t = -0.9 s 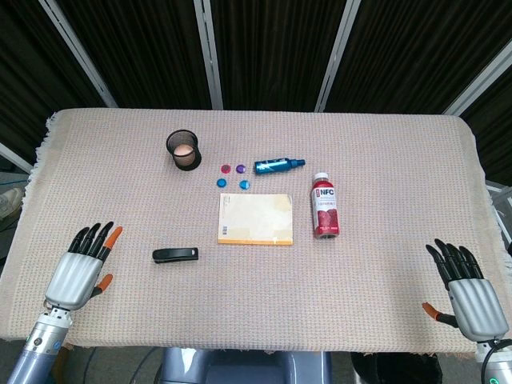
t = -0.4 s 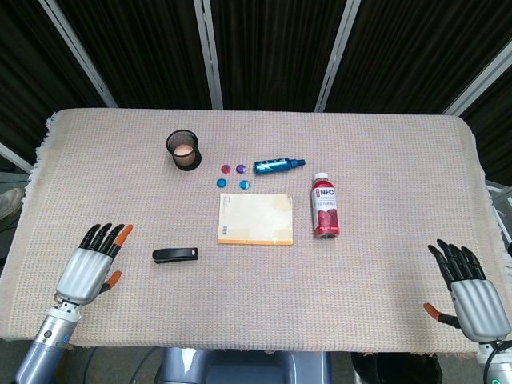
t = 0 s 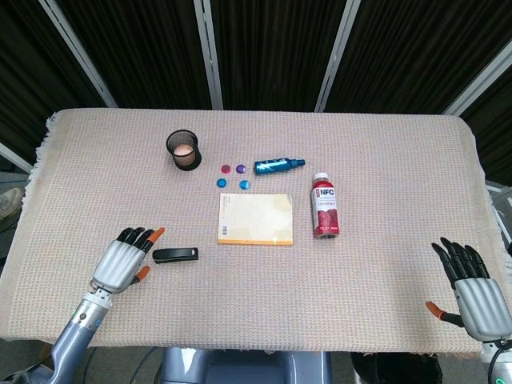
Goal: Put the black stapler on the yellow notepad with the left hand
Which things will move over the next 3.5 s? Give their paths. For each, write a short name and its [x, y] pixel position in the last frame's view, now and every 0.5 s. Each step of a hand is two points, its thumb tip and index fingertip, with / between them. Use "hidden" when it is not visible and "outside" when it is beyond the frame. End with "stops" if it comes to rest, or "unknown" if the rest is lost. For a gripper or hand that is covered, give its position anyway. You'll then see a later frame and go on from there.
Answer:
black stapler: [175, 255] [175, 255] [178, 257] [199, 241] [224, 228] [248, 223] [253, 222] [253, 222]
left robot hand: [148, 267]/[163, 229] [166, 265]/[181, 232] [180, 263]/[187, 242] [200, 247]/[205, 226] [225, 235]/[229, 213] [251, 231]/[262, 202] [244, 236]/[261, 195] [219, 242]/[236, 198]
right robot hand: [426, 302]/[432, 244] [429, 296]/[437, 237] [431, 293]/[440, 234] [432, 291]/[441, 232] [435, 290]/[445, 230] [439, 290]/[451, 228] stops

